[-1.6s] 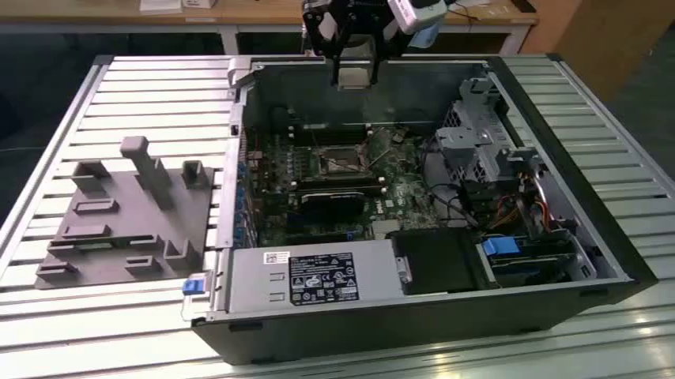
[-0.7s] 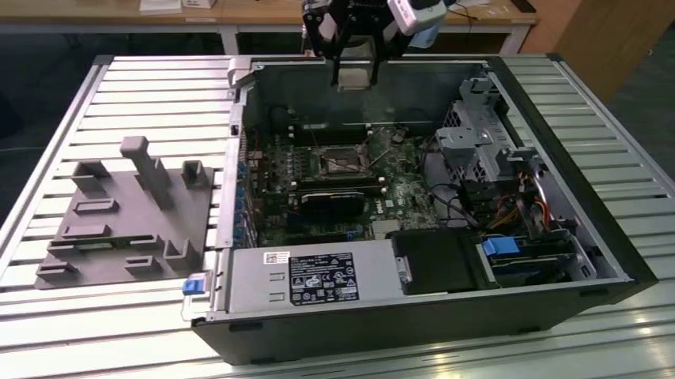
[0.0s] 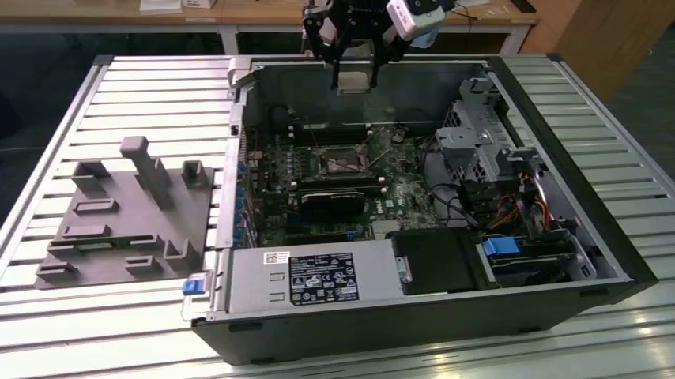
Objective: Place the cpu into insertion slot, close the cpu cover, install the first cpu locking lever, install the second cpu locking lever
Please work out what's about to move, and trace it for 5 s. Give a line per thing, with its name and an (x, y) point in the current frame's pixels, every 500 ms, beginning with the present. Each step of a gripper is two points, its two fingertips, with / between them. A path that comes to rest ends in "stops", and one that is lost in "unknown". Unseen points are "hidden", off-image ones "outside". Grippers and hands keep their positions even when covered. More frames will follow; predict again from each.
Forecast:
silver square CPU: (353, 82) (353, 87) (352, 92) (351, 96) (349, 100) (349, 102) (349, 105) (349, 108) (349, 111) stops
gripper: (367, 92)/(336, 93) (366, 97)/(336, 97) (365, 101)/(336, 101) (364, 105)/(335, 105) (362, 108)/(333, 109) (362, 111)/(333, 111) (362, 113)/(333, 113) (362, 116)/(333, 116) (362, 119)/(333, 119) stops

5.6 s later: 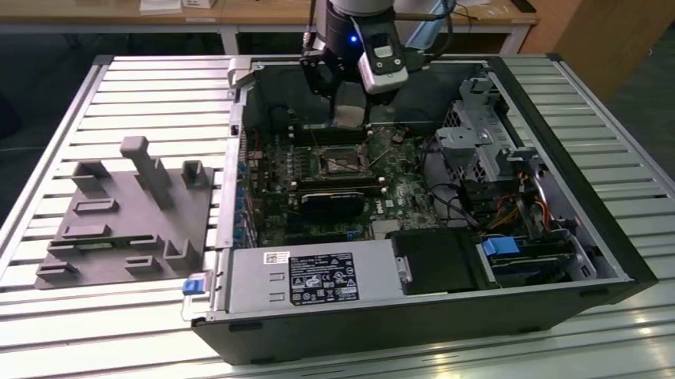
silver square CPU: (349, 117) (349, 119) (349, 121) (349, 123) (349, 125) (349, 126) (349, 128) (349, 130) stops
gripper: (363, 126)/(335, 122) (363, 129)/(336, 123) (364, 132)/(337, 124) (364, 134)/(338, 125) (364, 137)/(340, 126) (364, 140)/(341, 127) (364, 142)/(342, 129) (363, 145)/(344, 130) (363, 147)/(345, 131) stops

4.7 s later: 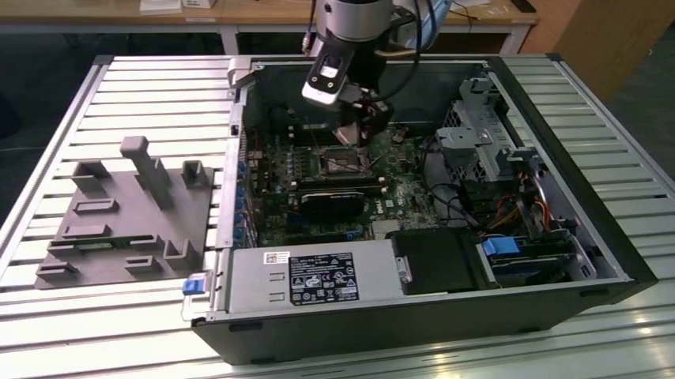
silver square CPU: (350, 134) (350, 135) (350, 137) (350, 139) (349, 141) (349, 143) (348, 145) stops
gripper: (362, 150)/(347, 133) (361, 153)/(348, 135) (360, 155)/(349, 137) (359, 158)/(351, 138) (357, 159)/(350, 140) (356, 160)/(349, 141) (355, 162)/(350, 143) stops

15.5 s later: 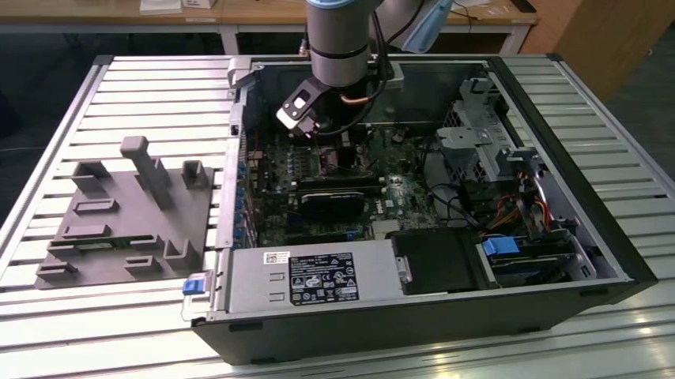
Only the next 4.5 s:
gripper: (344, 175)/(341, 153) (344, 171)/(341, 150) (345, 171)/(341, 150) (344, 170)/(342, 151) (344, 166)/(342, 155) (343, 161)/(343, 160) (343, 161)/(343, 161) (343, 158)/(343, 158) (344, 154)/(344, 154) (344, 148)/(344, 148)

